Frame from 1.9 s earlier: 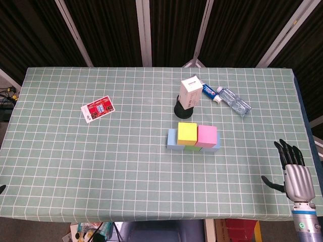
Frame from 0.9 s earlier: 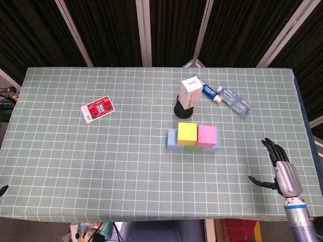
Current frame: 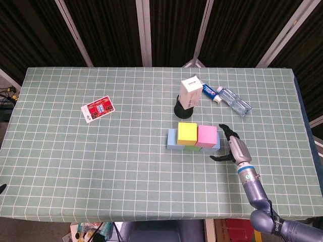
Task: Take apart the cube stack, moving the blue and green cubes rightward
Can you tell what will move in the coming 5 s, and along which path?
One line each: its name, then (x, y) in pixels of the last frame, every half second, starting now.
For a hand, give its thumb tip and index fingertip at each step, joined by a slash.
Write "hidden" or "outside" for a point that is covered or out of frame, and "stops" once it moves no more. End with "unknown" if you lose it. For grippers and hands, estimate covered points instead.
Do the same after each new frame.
light blue cube: (210, 141) (211, 142) (226, 139) (249, 140) (249, 150) (246, 152) stops
green cube: (193, 140) (192, 141) (192, 141) (192, 141) (192, 141) (192, 141) (192, 141) (192, 141) (192, 141) (191, 130) (186, 124)
yellow cube: (187, 134) (185, 133) (185, 133) (184, 133) (184, 133) (184, 133) (184, 133) (184, 133) (184, 133) (180, 118) (174, 117)
pink cube: (206, 137) (205, 137) (206, 137) (210, 140) (210, 144) (210, 144) (210, 144) (210, 144) (210, 142) (211, 126) (212, 119)
right robot hand: (210, 156)/(219, 125) (207, 152)/(215, 126) (218, 144)/(228, 124) (240, 144)/(250, 125) (240, 154)/(250, 130) (234, 160)/(246, 127) (229, 175)/(237, 143) (216, 186)/(218, 158) (201, 177)/(201, 152) (195, 156)/(197, 132) (191, 147)/(194, 127)

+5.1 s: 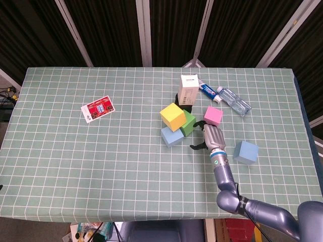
green cube: (185, 123) (186, 123) (181, 119) (184, 119) (185, 118) (185, 118) (184, 118) (184, 118) (210, 109) (218, 130) (214, 153)
yellow cube: (173, 117) (171, 115) (165, 113) stops
pink cube: (212, 117) (214, 115) (213, 113) (213, 113) (214, 112) (212, 111) (210, 111) (210, 110) (214, 113) stops
right robot hand: (190, 146)/(193, 126) (191, 146)/(195, 123) (186, 140)/(191, 116) (189, 135)/(195, 112) (192, 131)/(199, 110) (188, 129)/(195, 107) (181, 129)/(191, 105) (179, 125)/(186, 106) (203, 116)/(213, 98) (213, 139)/(221, 120) (211, 164)/(217, 141)
left robot hand: (2, 186)/(0, 151) (4, 185)/(0, 150) (5, 185)/(0, 150) (5, 185)/(0, 150) (6, 184)/(0, 150) stops

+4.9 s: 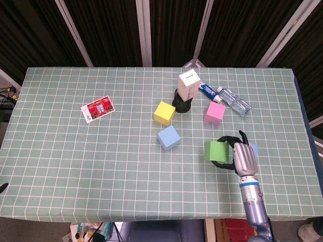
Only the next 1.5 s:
green cube: (217, 151) (206, 162) stops
right robot hand: (212, 161)/(218, 141) (208, 176)/(212, 141) (233, 168)/(243, 132) (256, 183)/(260, 147)

